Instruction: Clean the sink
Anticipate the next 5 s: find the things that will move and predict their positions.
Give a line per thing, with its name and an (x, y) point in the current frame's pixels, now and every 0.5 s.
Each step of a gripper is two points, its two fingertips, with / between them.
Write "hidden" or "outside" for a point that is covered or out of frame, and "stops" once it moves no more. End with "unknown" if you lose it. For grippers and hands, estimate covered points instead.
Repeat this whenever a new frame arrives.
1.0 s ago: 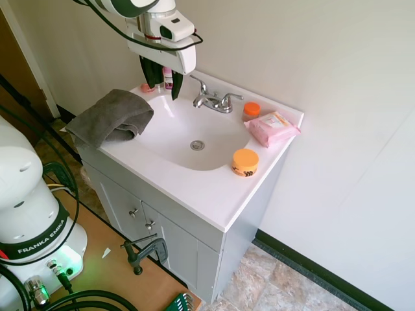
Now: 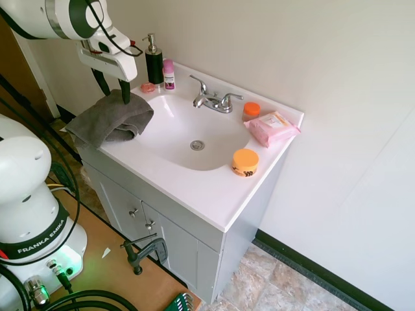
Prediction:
gray towel: (112, 119) (111, 121) (108, 122) (107, 124) (120, 126) (133, 128) (146, 132) (158, 141) (175, 151) (194, 157) (201, 155)
gripper: (127, 102)/(109, 94) (126, 118)/(110, 110) (123, 120)/(107, 112) (119, 119)/(110, 114) (130, 116)/(126, 112) (150, 118)/(148, 114) (154, 136)/(152, 132) (165, 148)/(161, 145) (185, 159)/(180, 156) (205, 161)/(200, 160) (212, 155)/(207, 154)

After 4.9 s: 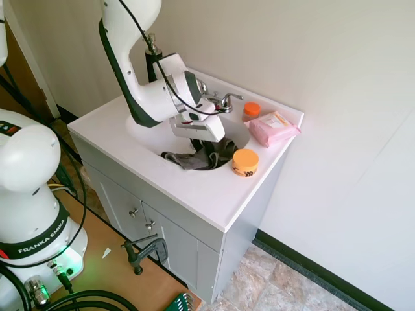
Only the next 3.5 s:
gray towel: (202, 155) (196, 152) (175, 144) (161, 136) (148, 128) (126, 121) (103, 120) (96, 119)
gripper: (212, 156)/(207, 155) (205, 152)/(200, 151) (179, 140)/(175, 138) (167, 138)/(164, 136) (154, 129)/(150, 125) (136, 112)/(132, 109) (110, 115)/(104, 113) (106, 100)/(95, 96)

